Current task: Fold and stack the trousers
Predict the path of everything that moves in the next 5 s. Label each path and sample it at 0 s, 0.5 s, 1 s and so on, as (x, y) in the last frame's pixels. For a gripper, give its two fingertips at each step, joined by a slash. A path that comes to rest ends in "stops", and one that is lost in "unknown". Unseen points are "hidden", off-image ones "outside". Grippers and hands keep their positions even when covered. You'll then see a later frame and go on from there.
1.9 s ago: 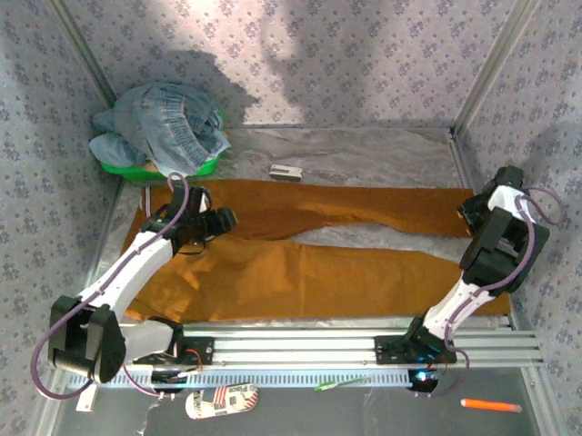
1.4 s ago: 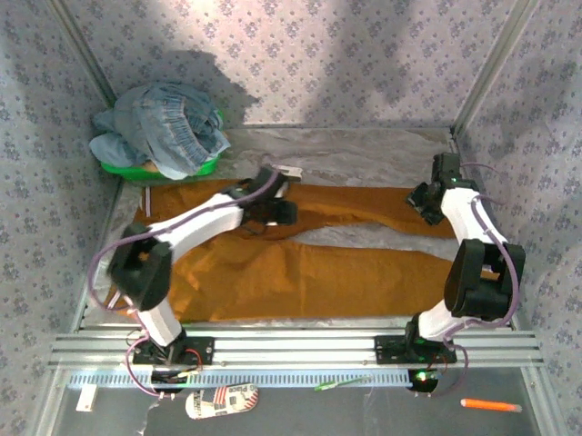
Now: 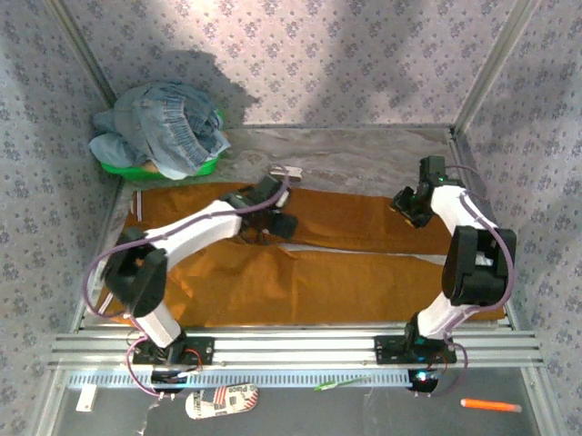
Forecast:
brown trousers: (282, 257) (276, 257) (270, 255) (270, 253) (272, 252) (274, 245) (276, 239) stops
robot's left gripper: (265, 220)/(289, 227) (200, 232)/(219, 219) (185, 231)/(199, 214) (176, 235)/(194, 215) (189, 273)/(211, 253) (196, 263)/(216, 242) (184, 262)/(203, 239) (127, 285)/(139, 254) (129, 317)/(132, 289) (133, 316)/(135, 296) (133, 310)/(133, 303)
robot's right gripper: (395, 208)/(407, 218) (382, 219)/(394, 228) (374, 194)/(385, 203) (388, 227)/(401, 236) (399, 265)/(411, 278) (403, 252)/(414, 265) (404, 229)/(414, 241) (386, 221)/(398, 231) (371, 229)/(384, 238) (371, 235)/(384, 244) (375, 234)/(388, 243)

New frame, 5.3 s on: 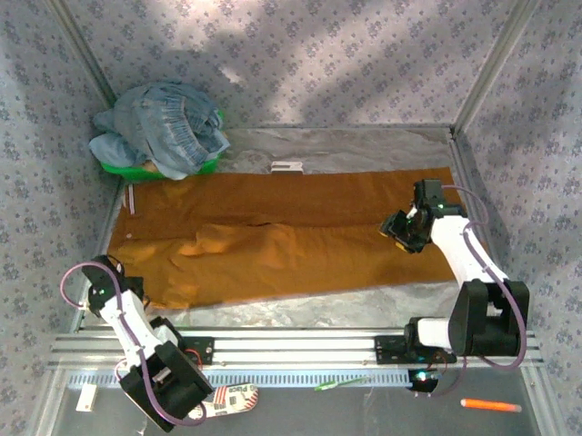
brown trousers: (277, 236) (280, 234) (279, 233) (278, 230) (277, 224) (272, 224) (267, 223) (261, 222) (255, 222) stops
robot's left gripper: (134, 298)/(134, 298) (132, 278)/(132, 278) (133, 269)/(133, 269) (127, 260)/(127, 260) (119, 246)/(119, 246) (107, 226)/(107, 226) (100, 205)/(100, 205) (96, 203)/(97, 203) (119, 212)/(121, 204) (121, 218)/(124, 209) (126, 229)/(130, 218)
robot's right gripper: (384, 232)/(397, 242) (414, 249)/(424, 265) (412, 272)/(419, 288) (414, 272)/(414, 272) (422, 248)/(422, 248) (429, 247)/(429, 247) (417, 194)/(417, 195) (410, 165)/(410, 166) (402, 162)/(411, 167) (412, 167)/(422, 178) (413, 176)/(413, 176)

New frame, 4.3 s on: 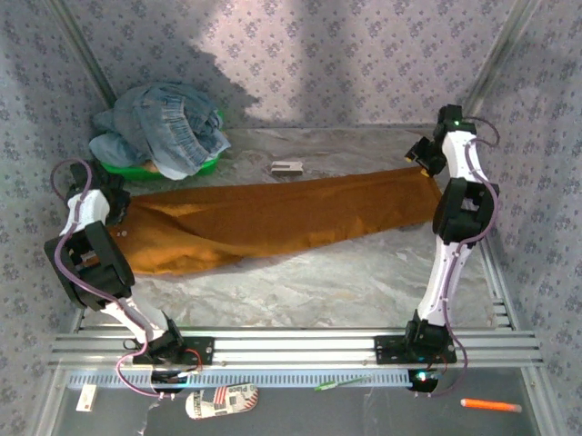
brown trousers: (252, 223) (253, 222) (253, 222) (254, 221) (254, 221) (254, 220) (253, 219) (253, 216) (252, 213) (251, 211) (253, 221)
robot's left gripper: (120, 215)/(123, 207) (126, 229)/(130, 219) (127, 230)/(130, 220) (133, 229)/(136, 220) (149, 223)/(160, 204) (166, 223)/(180, 202) (172, 211)/(179, 199) (174, 203)/(174, 203) (166, 184)/(166, 184) (159, 215)/(174, 189) (163, 235)/(176, 208)
robot's right gripper: (411, 160)/(422, 170) (413, 171)/(419, 179) (413, 176)/(413, 176) (426, 159)/(426, 159) (428, 151)/(428, 151) (412, 145)/(419, 155) (397, 164)/(401, 170) (406, 169)/(406, 169) (406, 170)/(406, 170) (408, 169)/(414, 177) (390, 189)/(391, 189)

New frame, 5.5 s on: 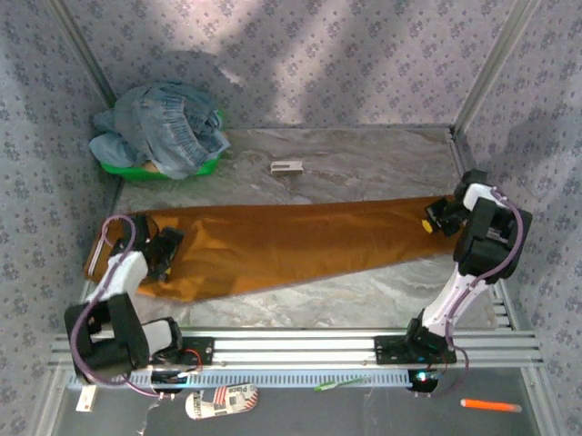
robot's left gripper: (170, 267)/(180, 239) (169, 220)/(190, 201) (206, 217)/(225, 216) (211, 224)/(221, 225) (214, 229)/(214, 229) (199, 221)/(216, 224) (193, 232)/(202, 233) (199, 232)/(199, 232) (197, 218)/(197, 218) (194, 208)/(194, 208) (193, 204)/(193, 204)
robot's right gripper: (426, 226)/(426, 226) (378, 186)/(388, 192) (323, 195)/(338, 191) (321, 218)/(331, 213) (329, 217)/(329, 217) (323, 212)/(335, 207) (325, 221)/(330, 218) (329, 218)/(329, 218) (332, 207)/(332, 207) (336, 195)/(336, 194) (337, 192)/(342, 190)

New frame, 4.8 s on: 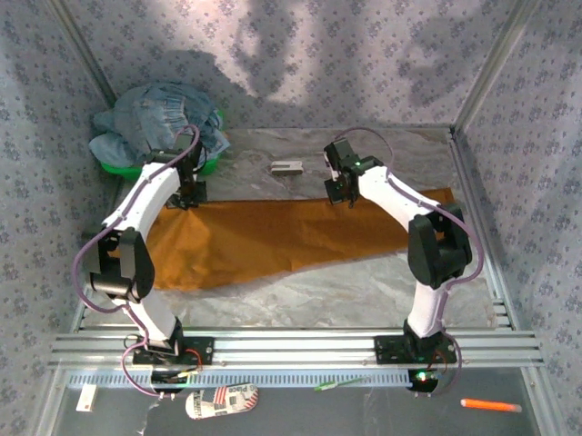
robot's left gripper: (190, 206)/(190, 206) (197, 208)/(197, 208) (196, 206)/(196, 206) (196, 206)/(196, 206) (196, 205)/(196, 205) (197, 205)/(197, 205) (196, 204)/(196, 204) (193, 198)/(193, 198) (193, 197)/(193, 197) (193, 196)/(193, 196) (176, 210)/(207, 203)
robot's right gripper: (341, 192)/(341, 192) (334, 197)/(347, 194) (339, 203)/(346, 201) (345, 203)/(345, 203) (343, 197)/(357, 194) (349, 204)/(350, 204) (351, 200)/(351, 200) (359, 187)/(359, 187) (362, 181)/(362, 181) (361, 181)/(361, 181) (356, 182)/(372, 182)

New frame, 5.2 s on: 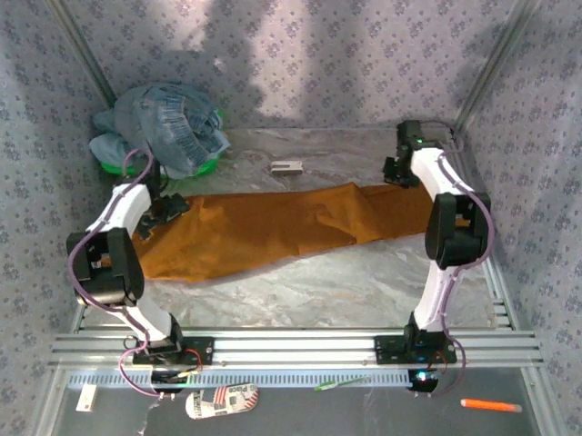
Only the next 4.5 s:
robot's left gripper: (154, 232)/(181, 214) (151, 249)/(165, 223) (134, 241)/(145, 215) (136, 236)/(150, 213) (137, 235)/(151, 213) (139, 234)/(153, 211) (143, 236)/(156, 214) (143, 236)/(156, 214) (147, 234)/(161, 213) (148, 234)/(161, 213)
robot's right gripper: (390, 180)/(397, 182) (419, 206)/(423, 209) (441, 203)/(452, 212) (436, 214)/(442, 219) (443, 209)/(443, 209) (441, 212)/(451, 220) (443, 227)/(445, 228) (441, 230)/(450, 236) (450, 240)/(461, 251) (451, 237)/(456, 244)

